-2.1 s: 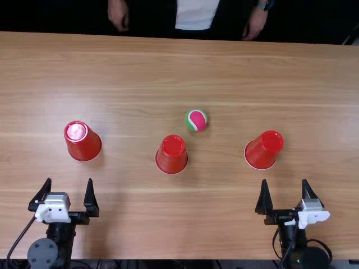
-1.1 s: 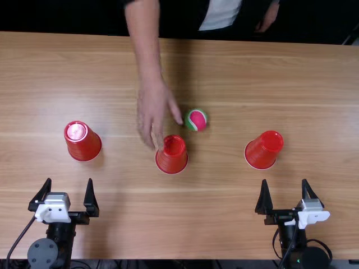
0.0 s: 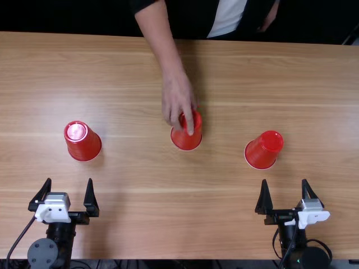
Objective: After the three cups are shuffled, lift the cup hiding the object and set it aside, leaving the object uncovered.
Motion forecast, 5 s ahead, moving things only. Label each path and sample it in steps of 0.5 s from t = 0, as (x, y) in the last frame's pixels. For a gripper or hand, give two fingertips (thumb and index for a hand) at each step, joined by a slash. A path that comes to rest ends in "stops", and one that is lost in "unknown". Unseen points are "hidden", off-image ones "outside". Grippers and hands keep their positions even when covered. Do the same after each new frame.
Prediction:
red plastic cup: (187, 131) (168, 151) (167, 152) (157, 145) (91, 129) (85, 137) (87, 141) (89, 145) (99, 152) (158, 170) (178, 148)
red plastic cup: (83, 141) (83, 141) (83, 141) (101, 167) (173, 160) (173, 150) (172, 150) (171, 150) (160, 146) (99, 129) (85, 144)
hand on the left: (196, 109)/(191, 134) (176, 132)/(169, 154) (98, 106)/(88, 124) (104, 128)/(98, 154) (171, 132)/(176, 143) (172, 120)/(179, 133) (145, 116)/(149, 133) (117, 112)/(116, 134) (100, 114)/(97, 138) (153, 136)/(159, 157) (174, 109)/(179, 125)
hand on the right: (260, 29)/(259, 31) (259, 28)/(257, 31) (225, 47)/(221, 63) (166, 101)/(161, 127) (93, 98)/(85, 110) (85, 101)/(75, 112) (114, 105)/(106, 120) (145, 109)/(141, 129) (164, 110)/(161, 132) (106, 98)/(96, 110) (95, 96)/(85, 115)

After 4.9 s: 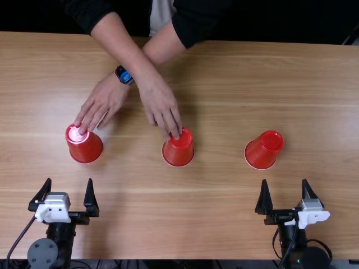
hand on the left: (177, 117)/(181, 133) (156, 58)/(163, 72) (110, 2)/(104, 5) outside outside outside (121, 2)/(116, 3) stops
hand on the right: (87, 105)/(75, 124) (153, 39)/(155, 58) (260, 17)/(264, 20) (251, 23)/(249, 27) (240, 17)/(238, 21) (241, 19)/(238, 23) (241, 25)/(239, 28) stops
robot's left gripper: (52, 178)/(90, 179) (52, 178)/(90, 179) (52, 178)/(90, 179) (52, 178)/(90, 179) (52, 178)/(90, 179) (49, 178)/(90, 181) (32, 166)/(80, 168) (21, 162)/(72, 164) (27, 155)/(76, 156) (25, 158)/(72, 155) (33, 158)/(79, 155)
robot's right gripper: (265, 179)/(303, 178) (265, 179)/(303, 178) (265, 179)/(303, 178) (265, 179)/(303, 178) (265, 179)/(304, 178) (286, 176)/(331, 178) (289, 163)/(334, 163) (267, 161)/(311, 154) (246, 161)/(287, 148) (219, 148)/(257, 130) (180, 146)/(213, 123)

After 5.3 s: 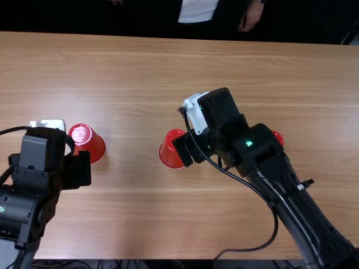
red plastic cup: (175, 149) (175, 149) (175, 149) (175, 149) (175, 149) (175, 141) (190, 152) (213, 175) (222, 187) (220, 188) (219, 190)
robot's left gripper: (33, 159)/(80, 156) (35, 160)/(80, 157) (36, 160)/(81, 157) (37, 161)/(82, 159) (37, 162)/(82, 159) (37, 162)/(83, 159) (39, 163)/(85, 161) (40, 163)/(85, 161) (40, 164)/(85, 162) (40, 164)/(85, 162) (41, 168)/(85, 166)
robot's right gripper: (174, 145)/(204, 124) (167, 146)/(196, 126) (161, 150)/(188, 130) (161, 153)/(187, 135) (166, 151)/(182, 139) (166, 147)/(183, 135) (192, 136)/(212, 125) (214, 175)/(234, 165) (217, 191)/(237, 181) (213, 190)/(240, 176) (231, 168)/(266, 155)

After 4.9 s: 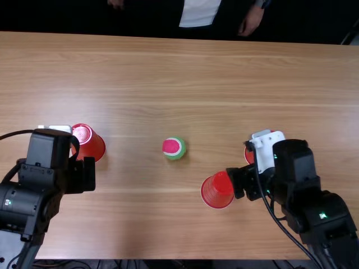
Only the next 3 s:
hand on the right: (240, 32)/(238, 35) (242, 32)/(241, 35) (244, 34)/(246, 37) (245, 37)/(254, 40) (247, 37)/(261, 41) (249, 36)/(268, 41) (251, 36)/(274, 40)
robot's left gripper: (41, 167)/(85, 165) (36, 182)/(81, 178) (34, 200)/(77, 195) (32, 209)/(73, 201) (31, 206)/(70, 196) (42, 178)/(82, 176) (48, 178)/(87, 177)
robot's right gripper: (227, 169)/(261, 155) (254, 181)/(295, 171) (269, 199)/(312, 195) (270, 211)/(312, 209) (267, 206)/(309, 204) (274, 181)/(318, 179) (263, 180)/(302, 179)

